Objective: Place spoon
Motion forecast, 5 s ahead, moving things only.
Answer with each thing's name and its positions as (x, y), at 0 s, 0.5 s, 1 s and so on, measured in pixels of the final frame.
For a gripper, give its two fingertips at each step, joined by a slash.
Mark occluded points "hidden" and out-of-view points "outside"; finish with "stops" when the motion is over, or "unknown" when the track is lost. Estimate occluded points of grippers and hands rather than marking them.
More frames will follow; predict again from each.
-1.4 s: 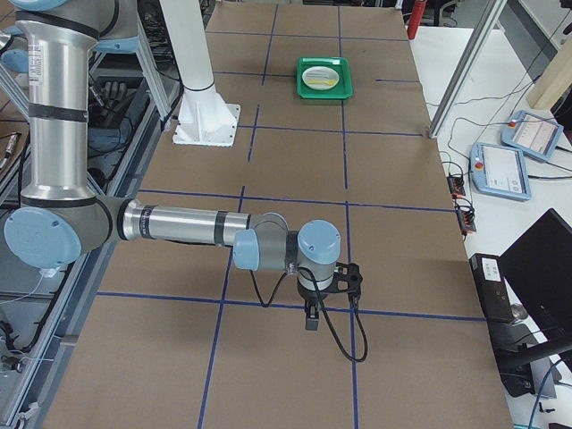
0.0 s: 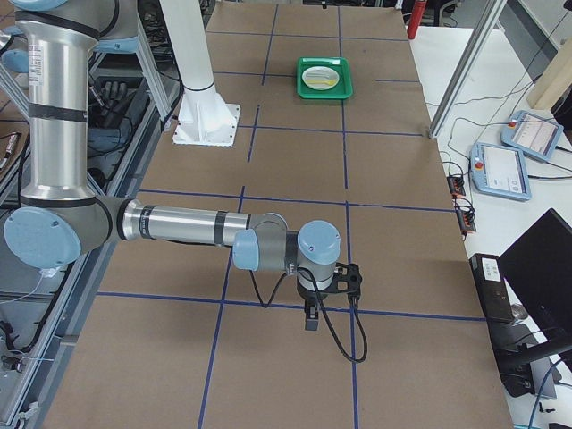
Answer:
right gripper: outside outside (325, 69)/(325, 66) (322, 78)/(322, 76) (321, 81)/(321, 79) (320, 83)/(320, 80) (319, 84)/(319, 81) stops

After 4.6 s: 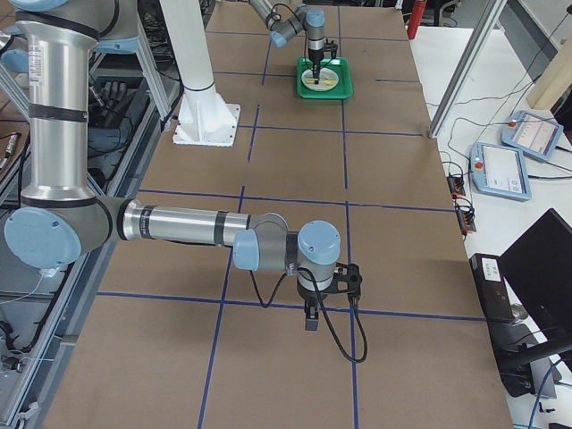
right gripper: (316, 84)/(316, 82) (318, 86)/(318, 84) (319, 88)/(319, 86) (320, 90)/(320, 88) (319, 91)/(319, 89) (319, 90)/(319, 87) (327, 77)/(327, 74) outside outside outside outside

